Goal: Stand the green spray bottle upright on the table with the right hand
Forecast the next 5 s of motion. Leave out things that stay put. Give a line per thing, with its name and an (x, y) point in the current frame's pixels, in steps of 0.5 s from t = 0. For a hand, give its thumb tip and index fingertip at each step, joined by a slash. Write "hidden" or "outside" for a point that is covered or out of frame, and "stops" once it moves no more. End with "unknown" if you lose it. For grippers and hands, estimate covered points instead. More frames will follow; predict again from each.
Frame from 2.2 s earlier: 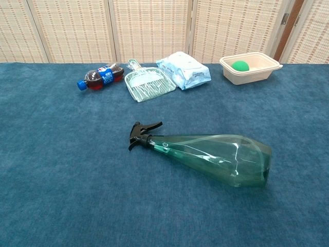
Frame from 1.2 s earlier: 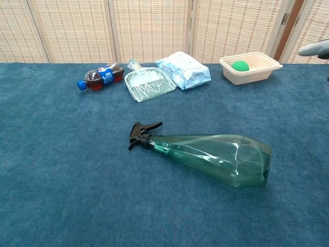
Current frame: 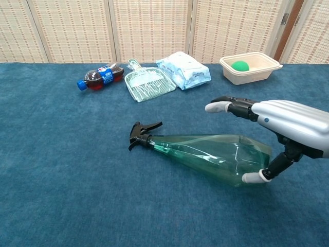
green spray bottle: (212, 155) (211, 149) (210, 141) (209, 137) (209, 137) (209, 137) (209, 137) (209, 137) (209, 137) (210, 137) (219, 127)
five-fingered robot hand: (243, 179)/(205, 109) (247, 169)/(215, 106) (257, 152)/(230, 95) (260, 144)/(229, 86) (245, 143)/(205, 91) (222, 149)/(179, 104) (205, 160)/(166, 118) (195, 163)/(164, 129) (185, 161)/(164, 137) (179, 156)/(165, 137) (184, 142)/(173, 121)

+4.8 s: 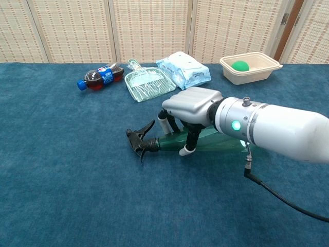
green spray bottle: (213, 135) (230, 111) (260, 88) (271, 75) (275, 80) (277, 90) (274, 95) (275, 100) (277, 101) (280, 102) (283, 103)
five-fingered robot hand: (180, 154)/(169, 135) (191, 118)/(183, 94) (230, 69)/(236, 41) (264, 50)/(280, 19) (275, 57)/(295, 26) (282, 67)/(304, 40) (279, 75)/(300, 48) (279, 81)/(299, 54) (283, 87)/(304, 54) (287, 94)/(311, 56) (294, 98)/(319, 56)

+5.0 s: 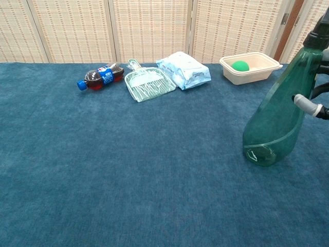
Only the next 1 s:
five-fingered robot hand: (294, 98)/(319, 56) (315, 98)/(328, 58) outside

